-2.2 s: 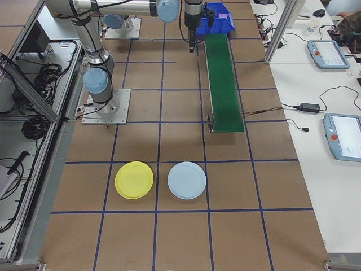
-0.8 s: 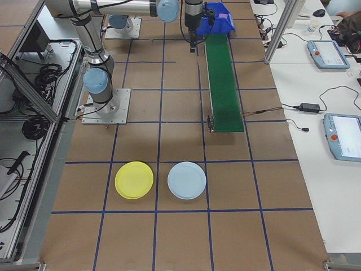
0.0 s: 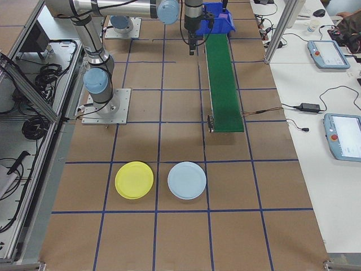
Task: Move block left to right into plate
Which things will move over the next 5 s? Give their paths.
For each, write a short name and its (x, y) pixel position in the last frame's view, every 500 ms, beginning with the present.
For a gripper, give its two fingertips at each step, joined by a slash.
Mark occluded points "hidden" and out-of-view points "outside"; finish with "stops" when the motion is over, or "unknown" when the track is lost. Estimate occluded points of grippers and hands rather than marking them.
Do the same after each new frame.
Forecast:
purple block: (223, 17) (223, 17) (223, 16) (223, 12) (223, 7) (222, 13) (219, 25) (217, 37) (218, 39) (218, 43) (219, 47)
robot's left gripper: (227, 4)/(226, 12) (229, 12)/(225, 19) (226, 20)/(223, 24) (225, 19)/(223, 23) (226, 5)/(224, 10) (224, 13)/(224, 19) (222, 29)/(221, 37) (218, 32)/(218, 40) (220, 19)/(220, 27) outside/(218, 8) outside/(212, 8)
robot's right gripper: (191, 44)/(192, 55) (191, 45)/(192, 55) (191, 45)/(192, 56) (191, 45)/(192, 56) (190, 47)/(191, 58) (190, 48)/(190, 59) (190, 48)/(190, 59) (189, 50)/(190, 60) (190, 52)/(191, 62) (203, 53)/(204, 64) (217, 52)/(218, 65)

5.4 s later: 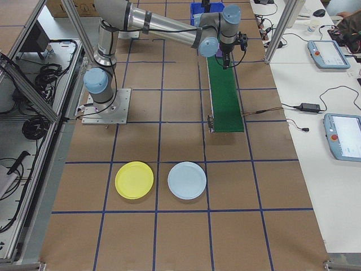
purple block: (219, 51) (220, 55) (220, 58) (221, 62) (221, 65) (222, 68) (223, 72) (225, 76) (228, 80) (219, 101) (206, 131)
yellow block: hidden (199, 17) (201, 15) (205, 12) (208, 10) (211, 17) (212, 21) hidden hidden hidden hidden
robot's left gripper: (204, 7)/(206, 16) (201, 14)/(204, 22) (199, 19)/(201, 25) (200, 19)/(201, 23) (211, 7)/(211, 12) (215, 13)/(214, 18) (218, 26)/(216, 31) (217, 28)/(216, 36) (218, 27)/(216, 36) (216, 9)/(214, 18) outside/(200, 0)
robot's right gripper: (224, 55)/(225, 68) (229, 57)/(229, 70) (229, 57)/(229, 71) (229, 59)/(227, 72) (229, 60)/(227, 73) (229, 59)/(227, 73) (228, 63)/(226, 75) (225, 73)/(225, 78) (229, 77)/(229, 82) (228, 97)/(229, 102) (211, 132)/(212, 137)

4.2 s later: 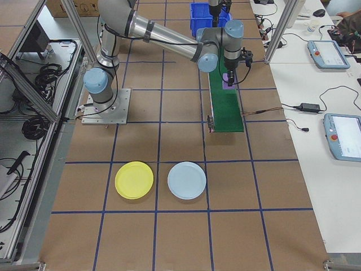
purple block: (228, 81) (215, 111) (202, 141) (195, 156) (191, 167) (186, 177) stops
yellow block: hidden hidden (217, 44) (217, 47) (218, 50) (218, 53) (219, 57) (219, 62) (220, 66) (220, 69) (221, 72)
robot's left gripper: (219, 23)/(217, 33) (211, 1)/(210, 10) outside outside outside stops
robot's right gripper: (230, 81)/(231, 85) (224, 109)/(225, 114) (205, 141)/(206, 146) (191, 162)/(191, 169) (188, 166)/(190, 183) (194, 159)/(195, 177) (215, 123)/(216, 138) (223, 92)/(222, 106) (227, 74)/(225, 88) (230, 72)/(227, 86) (231, 73)/(226, 87)

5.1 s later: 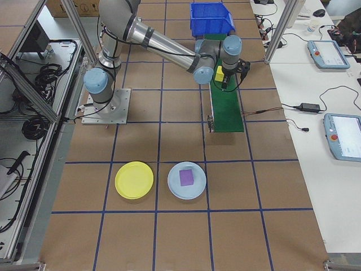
yellow block: (221, 73) (222, 77) (222, 81) (223, 85) (219, 94) (207, 110) (196, 127) (179, 144) (150, 162) (138, 171) (136, 175)
robot's right gripper: (231, 73)/(226, 87) (231, 74)/(225, 88) (231, 75)/(225, 89) (230, 77)/(225, 90) (226, 88)/(224, 94) (225, 84)/(224, 91) (208, 113)/(208, 120) (181, 146)/(180, 152) (151, 162)/(149, 167) (140, 163)/(136, 176) (144, 166)/(139, 184)

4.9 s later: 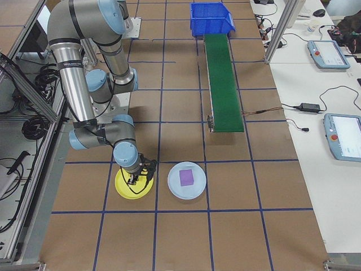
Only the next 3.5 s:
robot's right gripper: (143, 165)/(137, 183) (147, 164)/(142, 182) (174, 140)/(171, 156) (200, 89)/(198, 103) (200, 54)/(197, 66) (198, 38)/(195, 49) (196, 35)/(194, 46) (193, 32)/(192, 44)

